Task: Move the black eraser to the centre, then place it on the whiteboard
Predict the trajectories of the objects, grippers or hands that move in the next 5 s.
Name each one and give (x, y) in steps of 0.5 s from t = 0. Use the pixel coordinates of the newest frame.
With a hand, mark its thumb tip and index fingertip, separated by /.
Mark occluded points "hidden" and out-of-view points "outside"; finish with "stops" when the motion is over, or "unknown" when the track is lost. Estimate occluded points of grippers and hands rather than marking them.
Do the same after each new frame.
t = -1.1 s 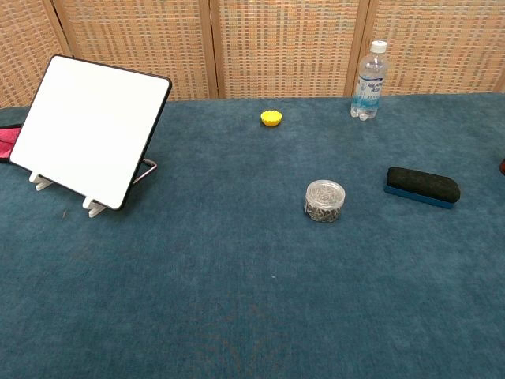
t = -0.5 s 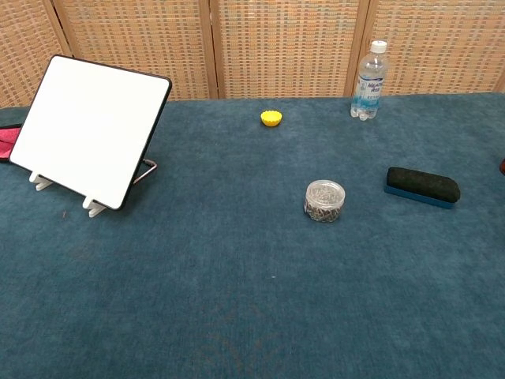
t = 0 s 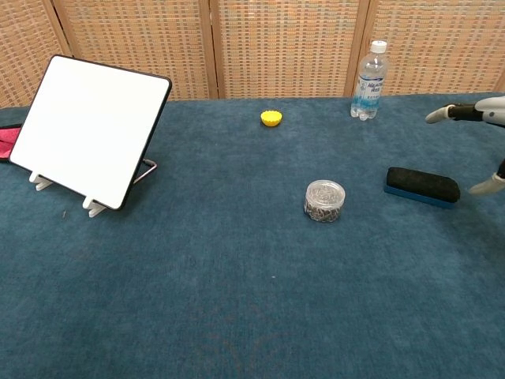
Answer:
black eraser with blue base: (422, 187) (422, 187) (419, 184) (388, 171) (300, 182) (244, 219) (245, 239) stops
left robot hand: outside outside outside outside outside outside outside outside (119, 216)/(155, 111) (203, 241)/(225, 149) (236, 255)/(249, 175)
right robot hand: (470, 191)/(427, 120) (433, 198)/(400, 141) (424, 200)/(405, 167) (392, 190)/(376, 155) (311, 205)/(285, 166) (250, 222)/(219, 168) (311, 176)/(271, 87) (412, 121)/(378, 18) outside outside outside

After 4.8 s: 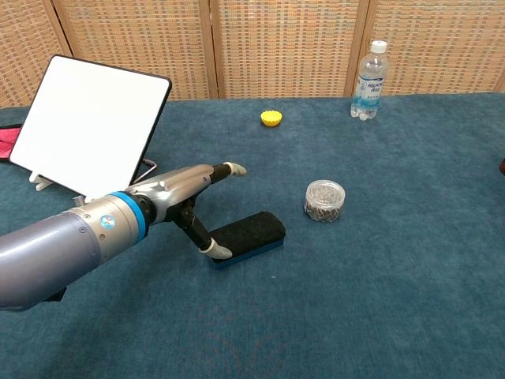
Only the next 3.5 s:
black eraser with blue base: (245, 239) (245, 239) (244, 236) (222, 199) (119, 117) (59, 111) (79, 115) (88, 119)
left robot hand: (231, 255)/(245, 172) (242, 256)/(256, 178) (244, 254)/(250, 213) (223, 218)/(227, 180) (121, 138)/(121, 96) (64, 127)/(58, 91) (78, 126)/(68, 73) (80, 118)/(51, 38)

